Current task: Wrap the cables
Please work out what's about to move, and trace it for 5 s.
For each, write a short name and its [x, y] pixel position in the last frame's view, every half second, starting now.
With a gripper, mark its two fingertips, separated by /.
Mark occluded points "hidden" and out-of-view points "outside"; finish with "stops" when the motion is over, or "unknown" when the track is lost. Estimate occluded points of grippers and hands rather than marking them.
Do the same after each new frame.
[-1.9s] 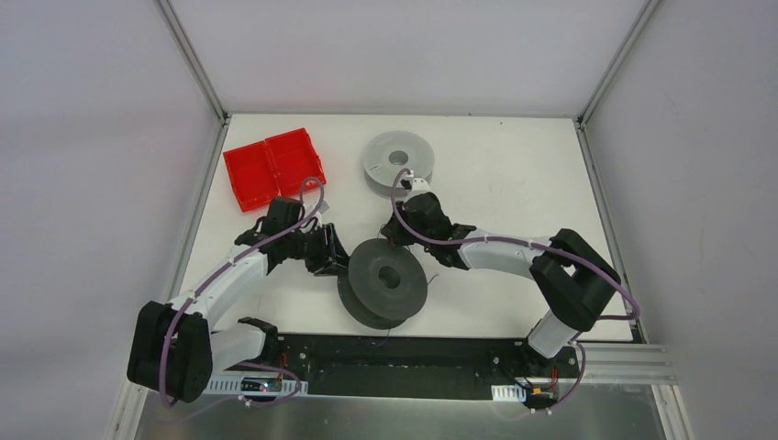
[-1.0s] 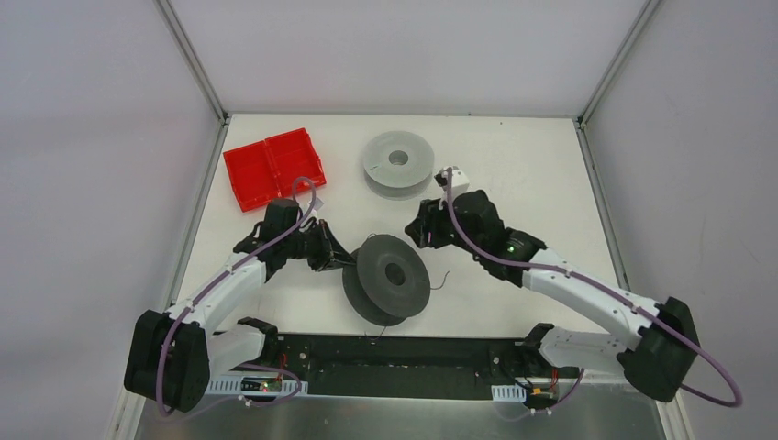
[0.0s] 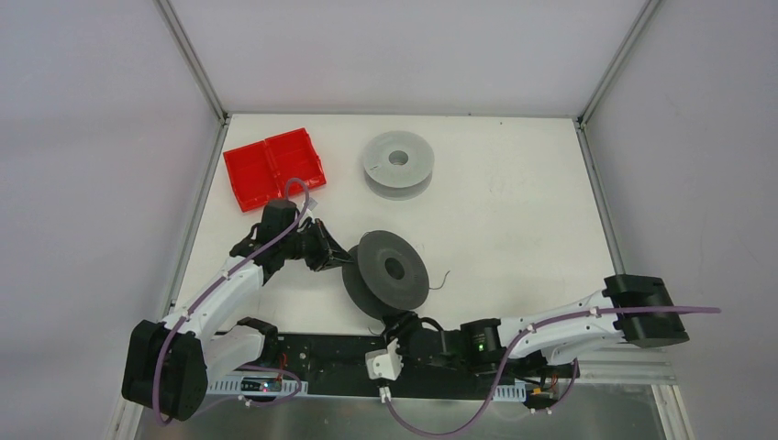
dark grey spool: [387, 275] [387, 271] [388, 266] [389, 262] [392, 258] [394, 256] [396, 256] [412, 263] [416, 264] [419, 264] [404, 253]
thin dark cable: [430, 288] [431, 287] [431, 286] [436, 273] [443, 256] [437, 236] [437, 223] [487, 205] [473, 218] [481, 211] [490, 206]
robot's left gripper: [353, 258]/[353, 257] [353, 258]/[353, 258] [352, 258]/[353, 258] [350, 258]/[354, 255] [346, 268]/[351, 263] [341, 272]/[347, 267] [340, 266]/[347, 261] [341, 253]/[349, 248] [363, 250]/[372, 247] [380, 249]/[390, 246] [385, 234]/[386, 233]
robot's right gripper: [385, 333]/[382, 320] [377, 323]/[377, 323] [361, 301]/[361, 301] [363, 289]/[363, 289] [366, 285]/[366, 285] [366, 283]/[366, 283] [422, 226]/[422, 226] [533, 115]/[533, 115] [481, 128]/[481, 128] [528, 110]/[528, 110] [545, 95]/[545, 95]

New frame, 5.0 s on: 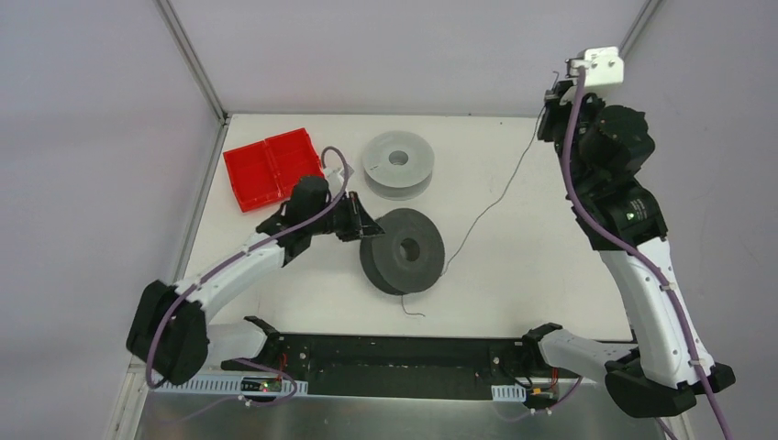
dark grey spool: [402, 252] [364, 235] [362, 236] [362, 236] [361, 234] [359, 233] [353, 230] [347, 226] [349, 225] [357, 211] [369, 196]
thin dark cable: [490, 207] [503, 119] [501, 110] [500, 112] [509, 105] [516, 120] [498, 176] [465, 227] [461, 226] [447, 233] [439, 238]
robot's left gripper: [382, 230]/[383, 229] [352, 227]/[353, 227] [348, 228]/[349, 228] [348, 227]/[349, 228] [347, 227]/[348, 227] [346, 226]/[346, 226] [350, 225]/[351, 225] [352, 219]/[353, 219] [325, 205]/[343, 210] [320, 210]/[335, 214] [339, 212]/[346, 215]
robot's right gripper: [552, 90]/[552, 90] [619, 38]/[619, 38] [640, 3]/[640, 3] outside outside [683, 3]/[683, 3] [559, 128]/[559, 128] [549, 182]/[549, 182] [545, 183]/[545, 183] [505, 195]/[505, 195] [494, 199]/[494, 199]

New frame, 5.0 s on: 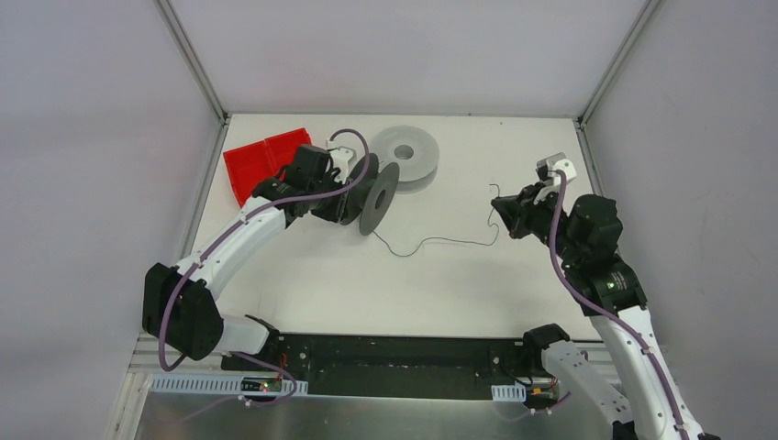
dark grey spool: [370, 194] [368, 192] [367, 196] [363, 227] [374, 266] stops
thin dark cable: [439, 238] [436, 241] [436, 242] [433, 246] [423, 269] [414, 271] stops
robot's left gripper: [340, 210]/[347, 213] [332, 199]/[345, 205] [341, 196]/[345, 198] [344, 211]/[344, 212] [361, 235]/[362, 236] [362, 235]/[366, 242] [357, 238]/[363, 247] [362, 244]/[367, 253] stops
robot's right gripper: [494, 199]/[494, 199] [492, 202]/[492, 202] [489, 202]/[489, 202] [482, 198]/[482, 198] [419, 229]/[419, 229] [397, 237]/[397, 237] [386, 254]/[386, 254] [382, 250]/[382, 250] stops

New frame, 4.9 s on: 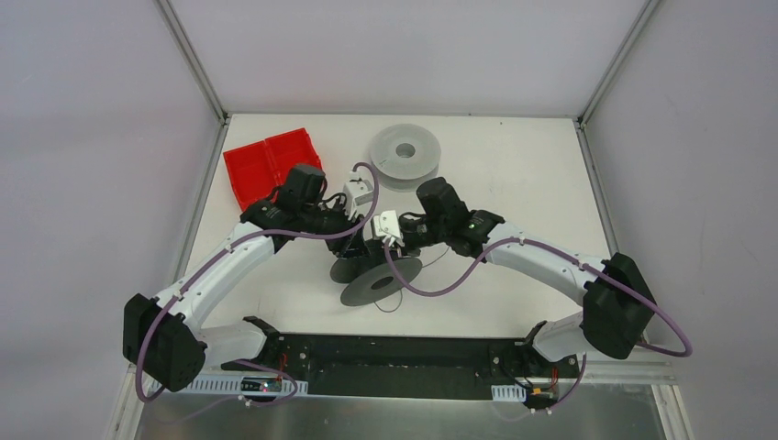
dark grey spool: [374, 270] [374, 270] [374, 275] [365, 271] [351, 246] [336, 223] [340, 221] [345, 224] [331, 209] [311, 190] [323, 200]
thin dark cable: [416, 270] [416, 269] [415, 273] [403, 278] [391, 261] [372, 248] [377, 252] [388, 256] [382, 245] [395, 231] [398, 241]
robot's left gripper: [366, 242]/[371, 252] [367, 240]/[372, 249] [369, 245]/[370, 246] [359, 246]/[359, 247] [339, 222]/[340, 223] [318, 203]/[319, 203] [323, 198]/[324, 198] [325, 199]/[326, 199] [300, 182]/[301, 182] [285, 173]/[286, 172] [295, 180]/[296, 180]
robot's right gripper: [376, 249]/[376, 249] [375, 250]/[375, 250] [371, 247]/[371, 247] [377, 248]/[378, 234] [401, 232]/[411, 214] [407, 229]/[421, 211] [398, 240]/[411, 222] [378, 266]/[386, 243] [395, 253]/[395, 253] [448, 225]/[448, 225] [454, 234]/[469, 230]

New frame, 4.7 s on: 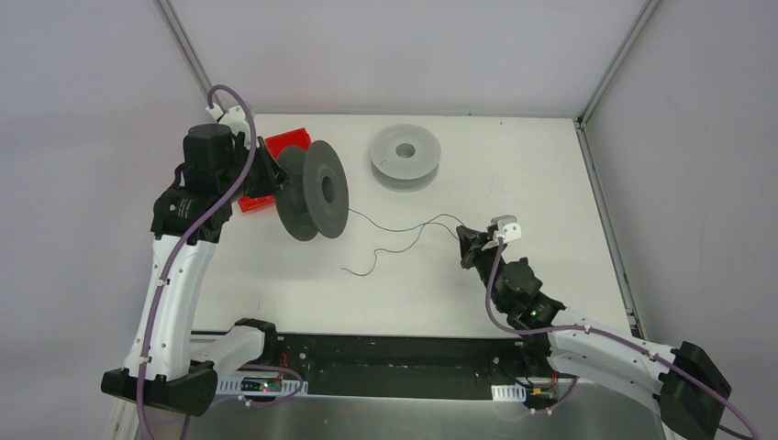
dark grey spool: [312, 191] [330, 206] [345, 213] [354, 204] [339, 166] [334, 176] [333, 219] [335, 242] [338, 231] [340, 214] [340, 201]
thin dark cable: [406, 232] [392, 247] [379, 262] [368, 275] [376, 264] [378, 287] [370, 292] [379, 285] [388, 303] [375, 303] [372, 301]
robot's left gripper: [286, 173]/[287, 173] [304, 184]/[305, 184] [322, 188]/[322, 189] [327, 177]/[328, 177] [314, 152]/[314, 151] [305, 158]/[306, 158] [315, 194]/[316, 195] [322, 216]/[323, 217] [318, 203]/[319, 204] [313, 196]/[314, 196] [311, 184]/[312, 184]
robot's right gripper: [459, 226]/[459, 226] [438, 236]/[458, 227] [402, 258]/[416, 238] [377, 251]/[387, 228] [381, 248]/[382, 248] [355, 245]/[355, 245] [361, 215]/[361, 215] [377, 196]/[377, 196] [391, 231]/[393, 228] [383, 250]/[390, 241] [370, 271]/[380, 258]

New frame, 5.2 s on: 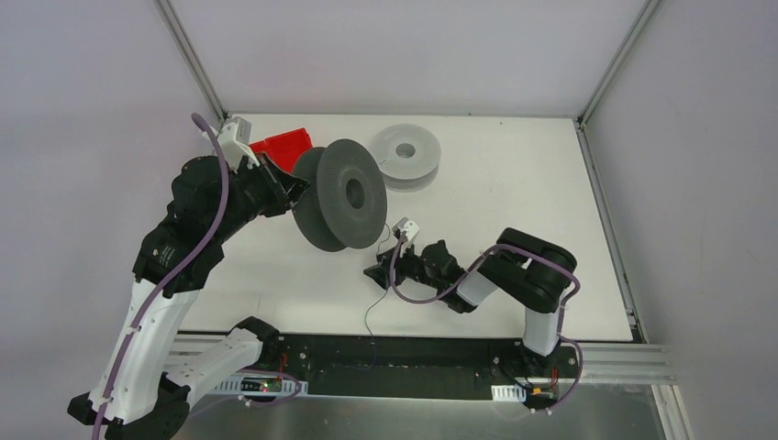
dark grey spool: [340, 196] [322, 176] [321, 216] [325, 238] [340, 229] [350, 214] [351, 199] [351, 194] [352, 190] [351, 186] [348, 192]
thin dark cable: [376, 300] [372, 305] [377, 266] [390, 238] [403, 257] [405, 280] [392, 255] [385, 242] hidden hidden hidden
robot's left gripper: [307, 181]/[308, 181] [292, 167]/[293, 166] [304, 196]/[305, 197] [316, 217]/[317, 217] [324, 205]/[325, 206] [327, 194]/[328, 194] [321, 183]/[322, 183] [319, 180]/[320, 180] [319, 177]/[320, 176] [317, 175]/[318, 174] [311, 166]/[311, 166]
robot's right gripper: [364, 269]/[375, 257] [358, 285]/[358, 285] [350, 242]/[350, 242] [375, 198]/[375, 198] [381, 231]/[382, 230] [377, 251]/[379, 248] [371, 267]/[376, 262] [384, 248]/[401, 236] [379, 230]/[396, 215] [368, 219]/[383, 207] [373, 246]/[373, 246]

